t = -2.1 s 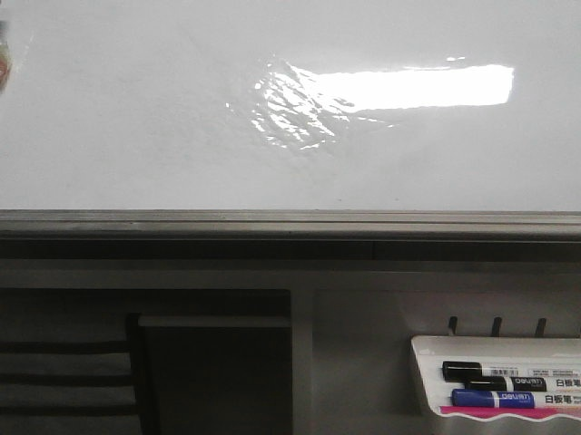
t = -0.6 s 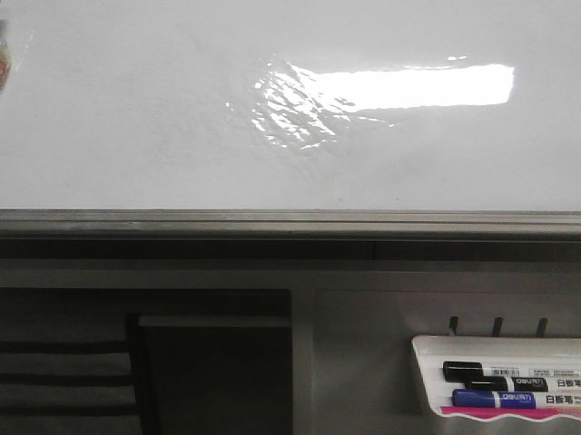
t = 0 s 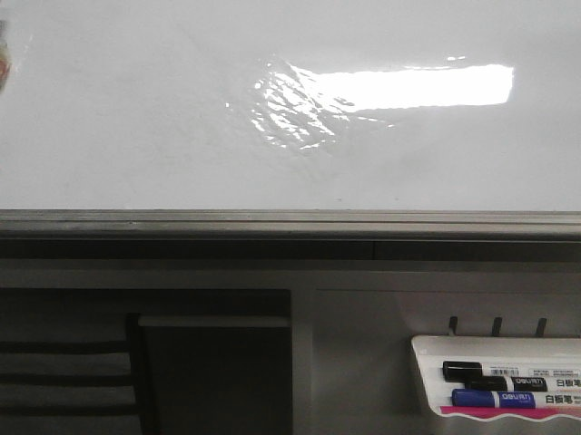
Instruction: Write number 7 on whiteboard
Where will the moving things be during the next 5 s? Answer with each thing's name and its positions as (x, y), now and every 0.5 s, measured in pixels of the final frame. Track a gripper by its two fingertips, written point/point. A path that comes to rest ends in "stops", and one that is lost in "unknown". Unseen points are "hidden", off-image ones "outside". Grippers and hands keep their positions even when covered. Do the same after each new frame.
white marker with taped red magnet: (3, 63) (3, 63) (3, 63) (3, 63) (3, 63) (3, 63) (3, 63) (3, 63) (3, 62) hidden (54, 48)
left gripper: outside outside outside outside outside outside (5, 42)/(14, 101) (8, 50)/(9, 94) (12, 65)/(2, 82) outside outside

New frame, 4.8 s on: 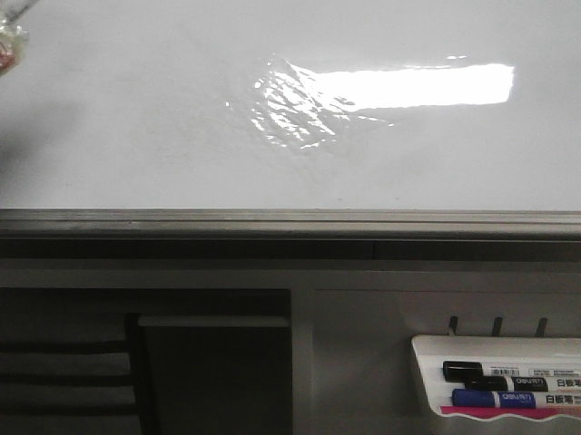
white marker with taped red magnet: (6, 40) (130, 62) (213, 60) (207, 64) (204, 66) (203, 68) (228, 64) (374, 38) (417, 4) (368, 14) (345, 36)
left gripper: outside (128, 167)/(138, 138) (156, 159)/(169, 129) (148, 161)/(162, 131) (144, 163)/(157, 133) (142, 165)/(155, 135) (145, 171)/(165, 119) (152, 174)/(178, 115) outside outside outside
right gripper: outside outside (383, 15)/(403, 8) (272, 54)/(304, 40) (230, 67)/(258, 54) (232, 65)/(254, 55) (258, 62)/(278, 53) (406, 32)/(422, 26) outside (419, 0)/(438, 1) (368, 25)/(390, 31)

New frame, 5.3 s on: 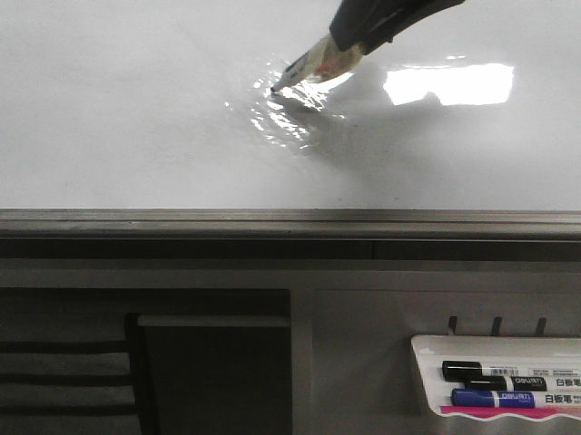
white marker with taped red magnet: (330, 49) (396, 45) (380, 76) (351, 52) (336, 8) (347, 9) (360, 10) (366, 12) (362, 13) (328, 12) (295, 11)
left gripper: outside outside outside outside (123, 28)/(103, 14) (221, 30)/(202, 24) (313, 90)/(284, 68) (335, 99)/(308, 76) (327, 85)/(308, 70) (297, 79)/(281, 64) (267, 73)/(255, 58)
right gripper: (337, 41)/(361, 49) (411, 30)/(436, 39) (392, 62)/(417, 69) (380, 81)/(406, 88) outside outside outside outside outside outside outside

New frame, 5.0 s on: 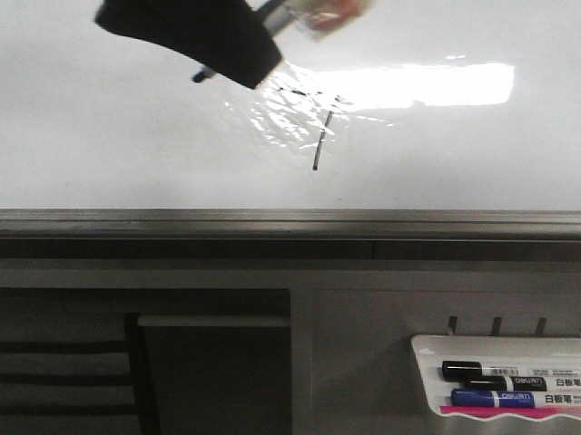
white marker with taped red magnet: (294, 11) (123, 15) hidden (5, 60) stops
left gripper: (267, 73)/(254, 58) (102, 71)/(91, 56) outside (9, 69)/(1, 112) (10, 71)/(2, 112) outside outside outside outside outside outside

